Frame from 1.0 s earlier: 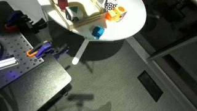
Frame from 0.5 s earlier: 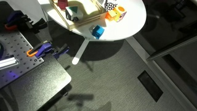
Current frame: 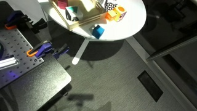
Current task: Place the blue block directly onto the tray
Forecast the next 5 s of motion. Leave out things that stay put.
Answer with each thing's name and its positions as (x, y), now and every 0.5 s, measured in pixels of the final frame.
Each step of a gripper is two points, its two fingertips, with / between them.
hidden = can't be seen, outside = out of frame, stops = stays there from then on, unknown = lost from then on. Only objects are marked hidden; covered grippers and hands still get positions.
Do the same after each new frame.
blue block: (98, 32) (98, 32) (98, 32) (98, 32) (98, 32) (98, 32) (98, 32) (98, 32) (98, 32) (98, 28) (98, 20)
robot gripper: outside outside (95, 3)/(110, 13) (94, 8)/(109, 19) (93, 10)/(108, 20) (94, 15)/(108, 24) (94, 20)/(107, 29) (93, 24)/(104, 32) (93, 27)/(103, 34) (95, 25)/(102, 30) (95, 17)/(103, 22)

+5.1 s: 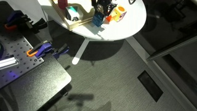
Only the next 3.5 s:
blue block: (98, 19) (101, 8) (99, 0) (92, 4) (92, 10) stops
robot gripper: (95, 16)/(103, 21) (97, 4)/(105, 9) (95, 0)/(103, 1) (89, 0)/(96, 6) (86, 0)/(98, 7) outside outside outside

